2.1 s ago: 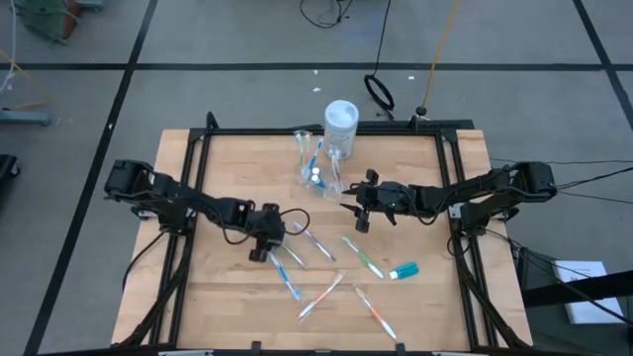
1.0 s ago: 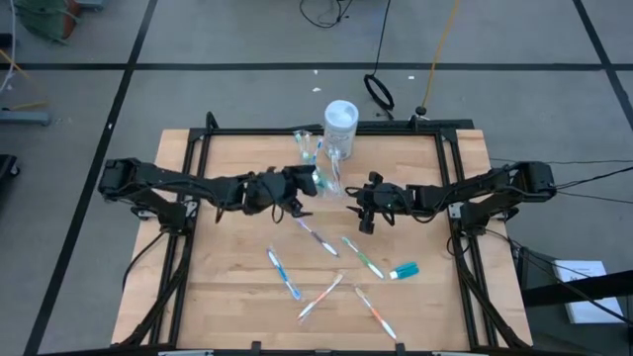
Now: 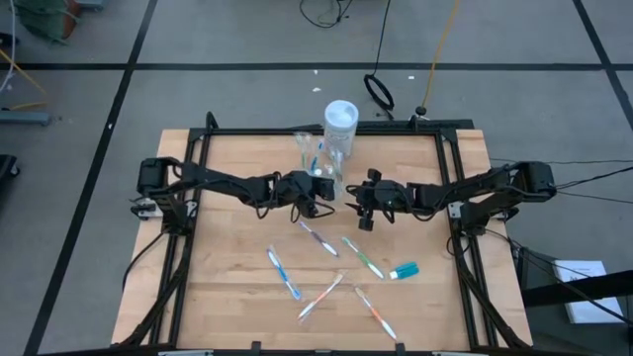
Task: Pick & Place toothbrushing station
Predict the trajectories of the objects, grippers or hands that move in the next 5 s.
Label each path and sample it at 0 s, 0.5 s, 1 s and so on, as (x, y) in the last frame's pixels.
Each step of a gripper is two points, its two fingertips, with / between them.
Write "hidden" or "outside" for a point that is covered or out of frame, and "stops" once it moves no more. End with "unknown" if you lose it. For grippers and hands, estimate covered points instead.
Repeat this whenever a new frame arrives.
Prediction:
purple toothbrush: (318, 238) (318, 238) (318, 238) (318, 238) (319, 238) (320, 238) (321, 238) (315, 225) (309, 213) (303, 200) (304, 172)
robot's left gripper: (333, 183)/(332, 183) (339, 184)/(333, 183) (348, 185)/(346, 189) (310, 174)/(313, 186) (296, 219)/(299, 229) (292, 215)/(295, 225) (297, 216)/(298, 225) (300, 219)/(300, 220) (299, 207)/(299, 207) (297, 177)/(297, 178) (299, 140)/(299, 141)

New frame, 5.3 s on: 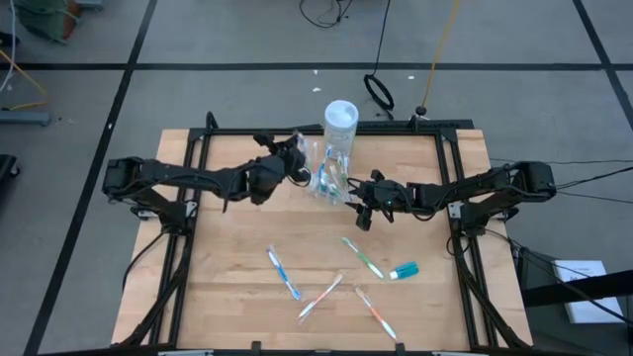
purple toothbrush: (305, 155) (309, 159) (312, 163) (314, 164) (316, 166) (317, 167) (318, 170) stops
robot's left gripper: (297, 134)/(297, 135) (299, 136)/(299, 137) (297, 145)/(297, 145) (300, 152)/(300, 152) (310, 165)/(310, 166) (307, 162)/(308, 164) (306, 159)/(310, 170) (306, 182)/(308, 193) (306, 225)/(305, 236) (308, 226)/(307, 236) (317, 225)/(316, 235)
robot's right gripper: (345, 202)/(348, 193) (345, 202)/(348, 193) (345, 202)/(348, 193) (345, 202)/(348, 193) (345, 202)/(348, 193) (345, 202)/(348, 193) (345, 202)/(348, 193) (345, 202)/(348, 193) (345, 204)/(348, 195) (348, 259)/(345, 250) (393, 287)/(389, 276)

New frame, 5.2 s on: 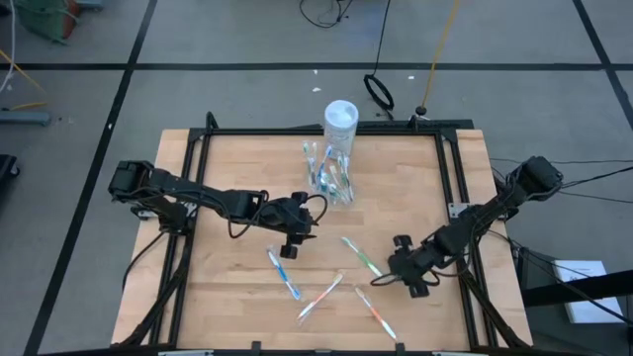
teal toothpaste tube: hidden hidden (414, 275) (419, 263) (386, 239) (352, 216) (330, 195) (325, 177) (325, 181) (327, 186) (329, 189)
robot's left gripper: (318, 225)/(316, 235) (318, 225)/(316, 235) (319, 224)/(318, 235) (319, 224)/(318, 235) (319, 225)/(317, 235) (305, 209)/(304, 219) (298, 193)/(297, 204) (295, 178)/(295, 188) (291, 176)/(292, 186) (289, 177)/(291, 187) (293, 193)/(293, 204)
robot's right gripper: (397, 282)/(393, 271) (405, 290)/(399, 279) (422, 293)/(413, 285) (414, 286)/(406, 281) (395, 286)/(391, 283) (346, 208)/(347, 202) (309, 192)/(311, 187) (315, 170)/(319, 166) (317, 176)/(321, 171) (315, 183)/(321, 174) (333, 200)/(337, 190)

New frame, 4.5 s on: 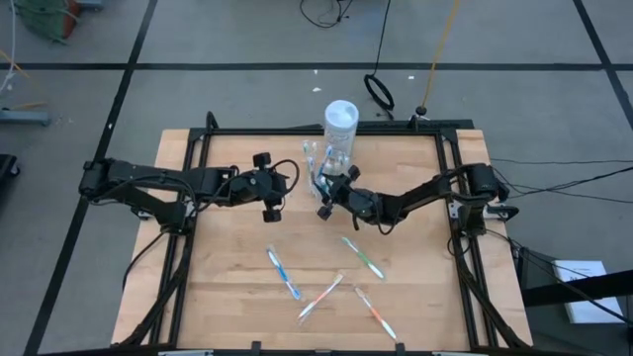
blue toothbrush: (284, 274) (284, 274) (284, 274) (284, 274) (284, 274) (285, 275) (288, 273) (308, 261) (327, 249) (339, 242) (341, 240)
robot's left gripper: (289, 177)/(291, 187) (293, 193)/(293, 204) (292, 208)/(292, 219) (287, 242)/(285, 253) (289, 271)/(285, 280) (288, 271)/(283, 280) (287, 274)/(285, 278) (301, 272)/(300, 273) (330, 246)/(330, 247) (335, 241)/(335, 242) (335, 236)/(335, 236)
robot's right gripper: (315, 183)/(321, 174) (333, 200)/(337, 190) (345, 228)/(346, 217) (364, 242)/(365, 232) (354, 243)/(354, 233) (352, 241)/(352, 232) (352, 241)/(352, 232) (351, 242)/(351, 231) (340, 252)/(339, 239) (337, 247)/(336, 234) (340, 246)/(339, 233)

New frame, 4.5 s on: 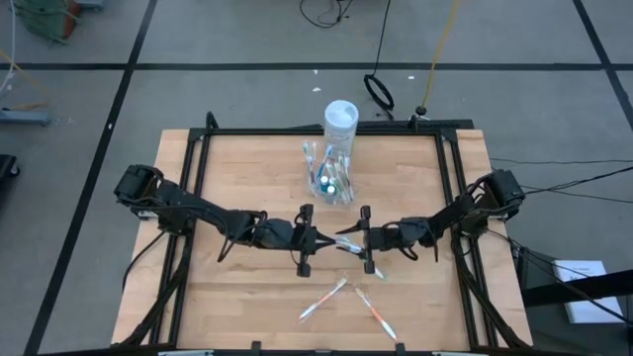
blue toothbrush: (339, 242) (341, 240) (343, 238) (351, 217) (361, 191) (354, 186) (348, 181) stops
pink-red toothbrush: (323, 299) (323, 299) (323, 299) (323, 299) (323, 299) (323, 299) (323, 299) (324, 298) (322, 283) (297, 246) (295, 190)
robot's left gripper: (335, 241)/(335, 242) (335, 236)/(335, 236) (335, 235)/(335, 236) (334, 232)/(334, 240) (333, 230)/(334, 239) (330, 252)/(330, 261) (324, 279)/(325, 288) (326, 290)/(327, 298) (325, 287)/(325, 288) (315, 244)/(315, 244) (289, 178)/(289, 178)
robot's right gripper: (337, 247)/(336, 234) (340, 246)/(339, 233) (338, 237)/(338, 236) (341, 227)/(341, 227) (361, 187)/(361, 186) (354, 189)/(354, 188) (351, 197)/(353, 192) (349, 204)/(352, 196) stops

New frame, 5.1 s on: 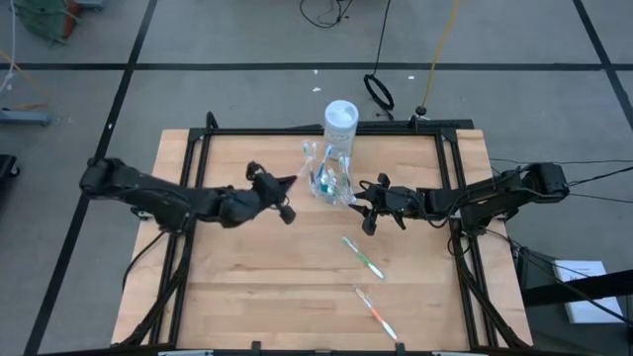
pink-red toothbrush: (297, 178) (300, 163) (309, 152) (315, 161) (318, 169) stops
robot's left gripper: (295, 176)/(295, 176) (292, 163)/(292, 163) (309, 149)/(310, 149) (314, 158)/(314, 158) (311, 166)/(312, 167) (311, 174)/(311, 175) (311, 176)/(312, 177) (303, 172)/(311, 180) (299, 170)/(307, 178) (297, 164)/(305, 172) (302, 161)/(310, 170)
robot's right gripper: (349, 204)/(352, 196) (349, 204)/(352, 196) (349, 204)/(352, 196) (349, 204)/(351, 195) (349, 204)/(351, 195) (349, 203)/(352, 195) (362, 204)/(365, 196) (362, 212)/(364, 204) (362, 223)/(363, 215) (355, 254)/(356, 246) (351, 250)/(352, 246)

